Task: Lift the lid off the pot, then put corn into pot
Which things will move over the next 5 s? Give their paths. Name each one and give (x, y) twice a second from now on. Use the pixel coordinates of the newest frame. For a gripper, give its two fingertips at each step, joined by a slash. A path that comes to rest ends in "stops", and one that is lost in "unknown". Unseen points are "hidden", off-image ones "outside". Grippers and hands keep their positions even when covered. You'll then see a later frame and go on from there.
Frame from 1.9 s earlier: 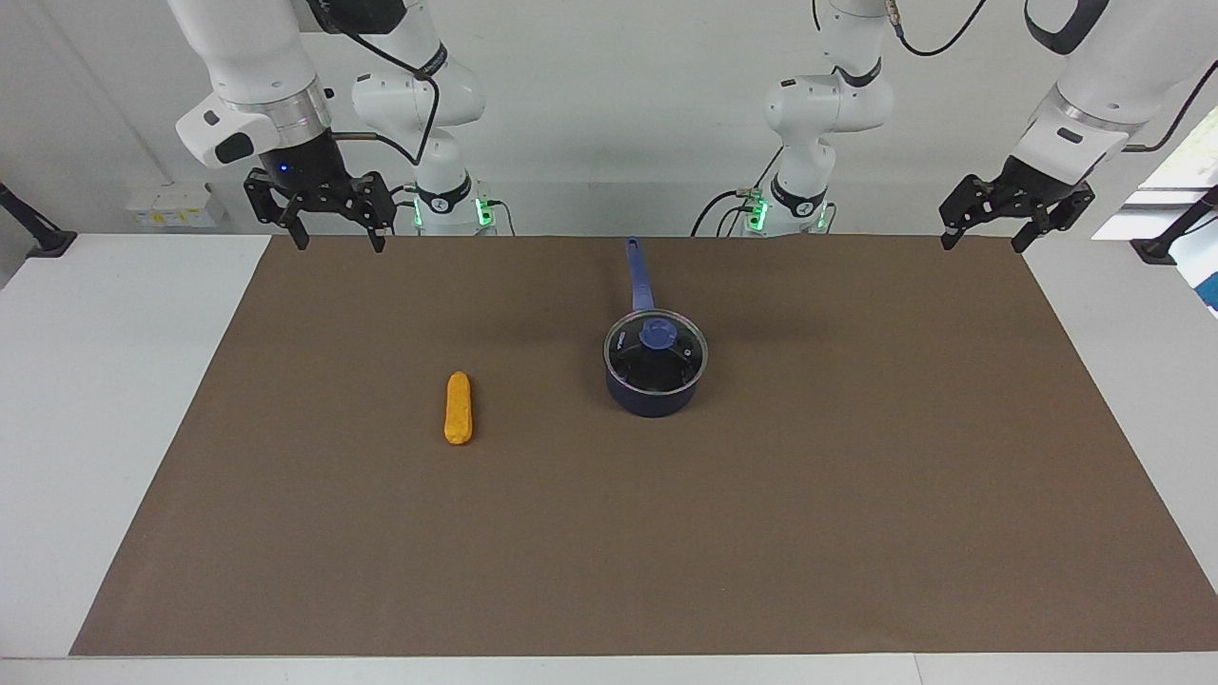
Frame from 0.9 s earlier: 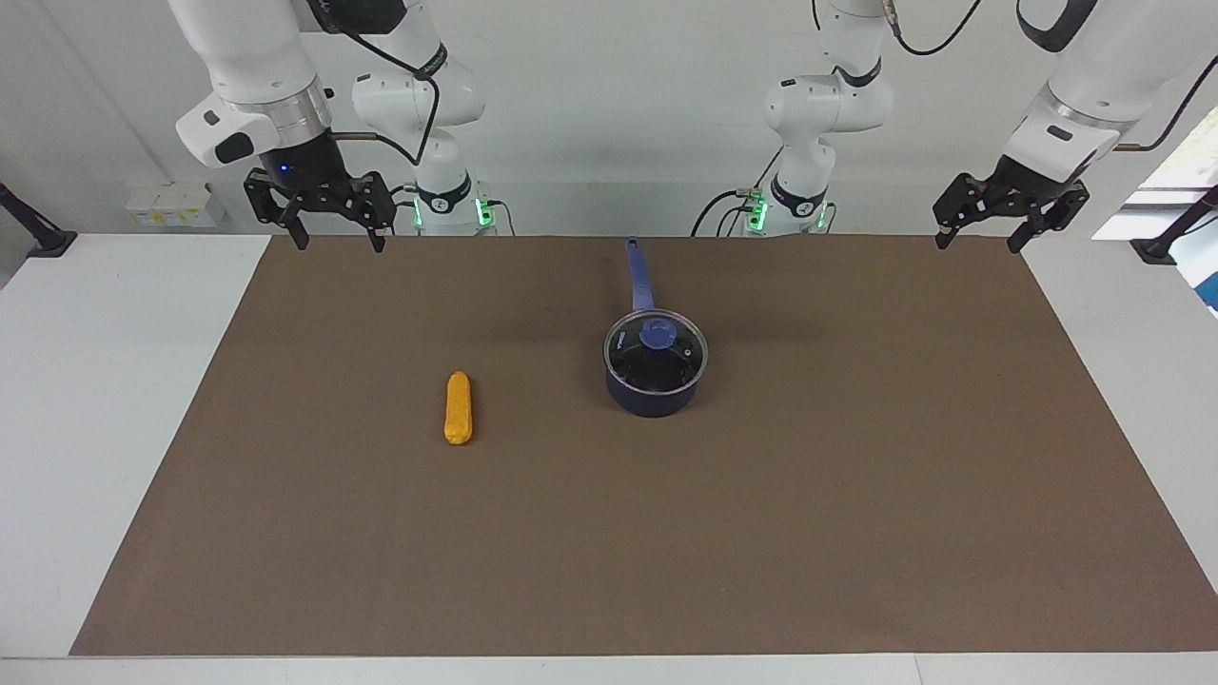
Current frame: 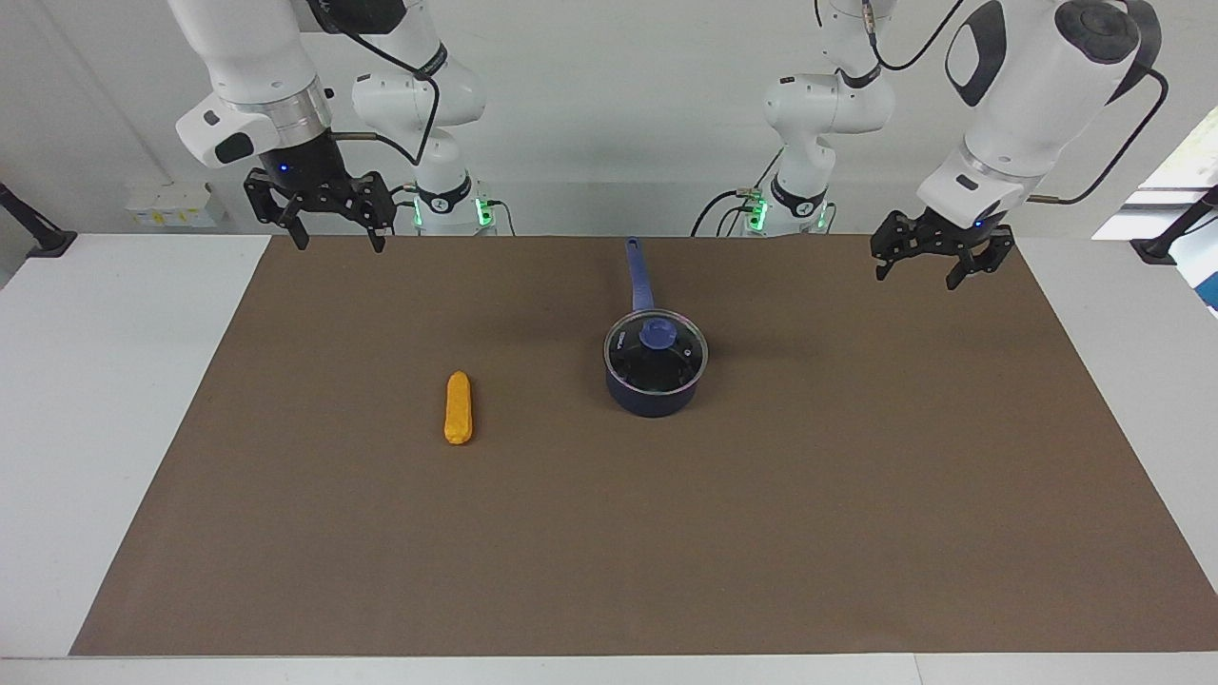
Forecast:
glass lid with blue knob: (655, 350) (655, 350) (655, 350) (655, 350) (655, 350) (655, 350) (655, 350) (656, 350) (665, 353) (714, 371) (792, 390)
robot's left gripper: (884, 276)/(949, 284) (836, 301)/(900, 312) (769, 318)/(829, 324) (680, 345)/(736, 349) (624, 332)/(678, 333) (628, 343)/(681, 343) (631, 345)/(683, 345) (644, 350)/(670, 351) (652, 356)/(677, 355) (700, 372)/(725, 371) (776, 388)/(803, 389)
robot's right gripper: (306, 244)/(377, 247) (306, 244)/(377, 247) (306, 244)/(377, 247) (306, 245)/(376, 247) (305, 250)/(376, 253) (314, 285)/(383, 287) (340, 350)/(405, 351) (383, 381)/(441, 380) (411, 401)/(466, 398) (430, 417)/(481, 412) (441, 418)/(472, 416)

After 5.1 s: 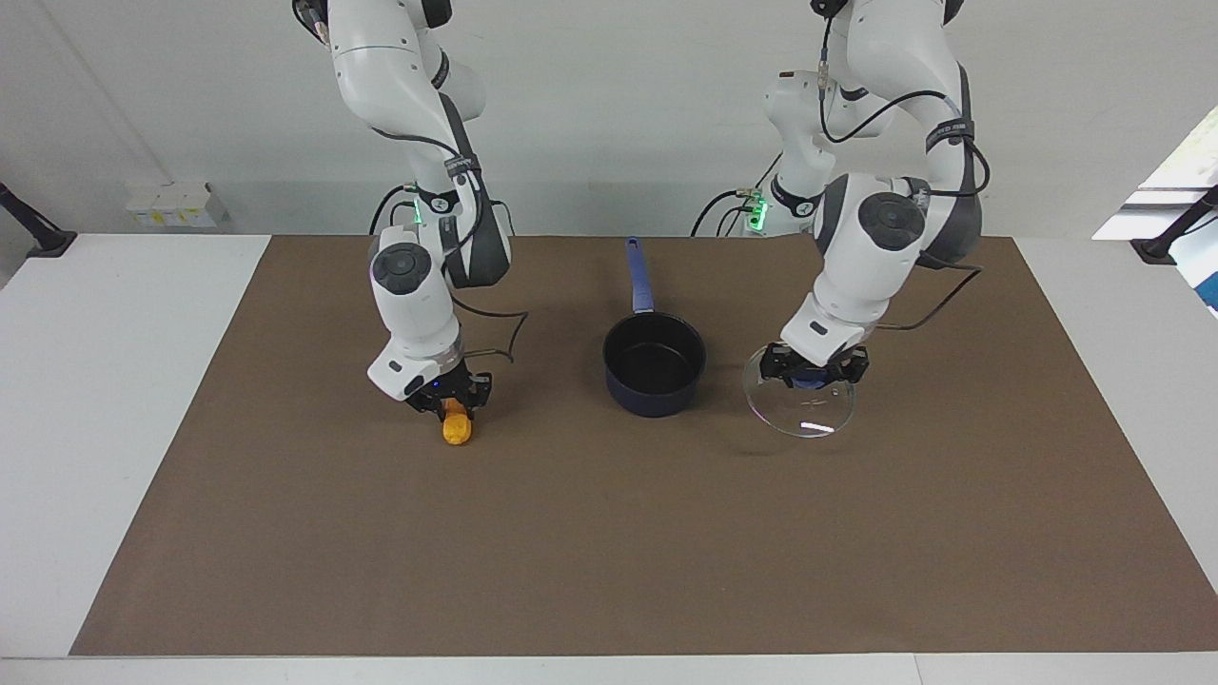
glass lid with blue knob: (801, 392) (875, 408) (892, 418) stops
yellow corn cob: (457, 409) (459, 408) (494, 396) (569, 364) (624, 338) (651, 347) (656, 352) (655, 358) stops
robot's left gripper: (786, 390)/(813, 391) (863, 408)/(890, 412) (882, 418)/(908, 422) (880, 418)/(906, 422) (878, 423)/(903, 427) (875, 422)/(923, 429) (881, 426)/(936, 434) (895, 416)/(953, 424) (915, 379)/(977, 386) (945, 321)/(1010, 324) (953, 269)/(1020, 271)
robot's right gripper: (442, 418)/(470, 416) (446, 419)/(467, 417) (484, 406)/(506, 406) (568, 369)/(590, 369) (615, 345)/(638, 345) (643, 355)/(664, 354) (644, 362)/(665, 360) (644, 367)/(665, 365) (636, 370)/(670, 367) (634, 367)/(686, 361) (564, 346)/(624, 346)

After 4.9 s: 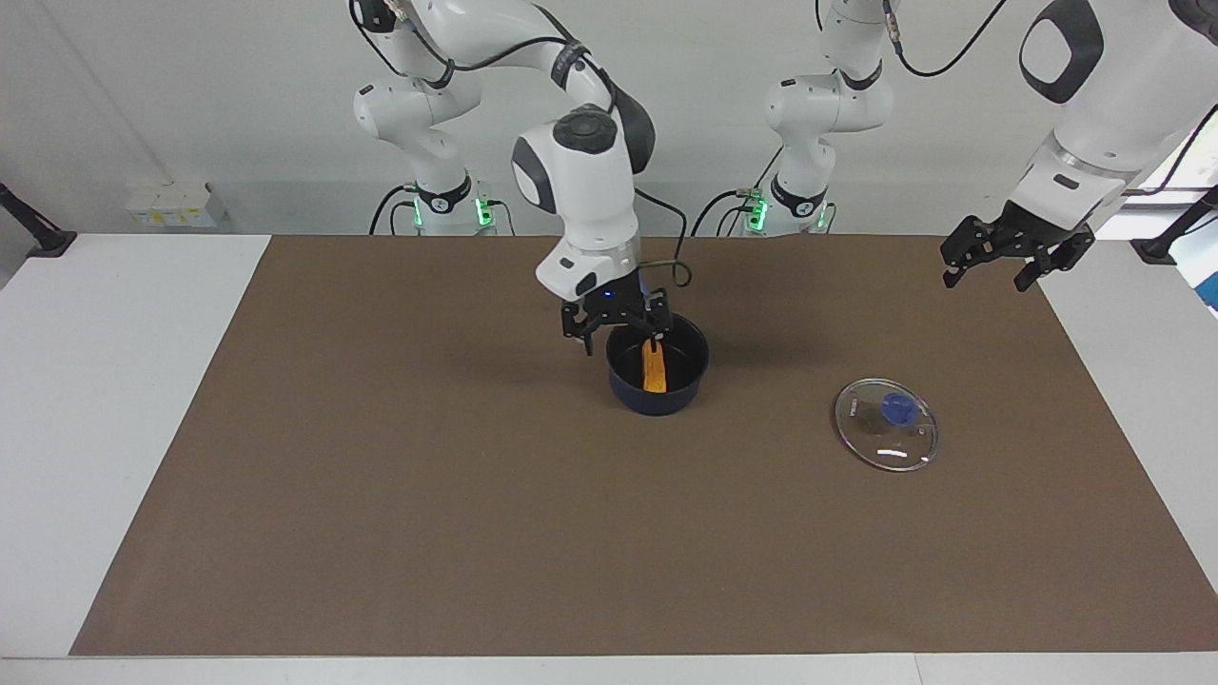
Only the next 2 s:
robot's left gripper: (953, 281)/(1019, 284) (950, 253)/(1016, 254) (952, 245)/(1019, 245) (951, 245)/(1017, 246) (961, 245)/(1027, 245)
robot's right gripper: (590, 352)/(648, 350) (462, 330)/(525, 333) (331, 286)/(396, 293) (282, 250)/(349, 258) (264, 244)/(331, 253)

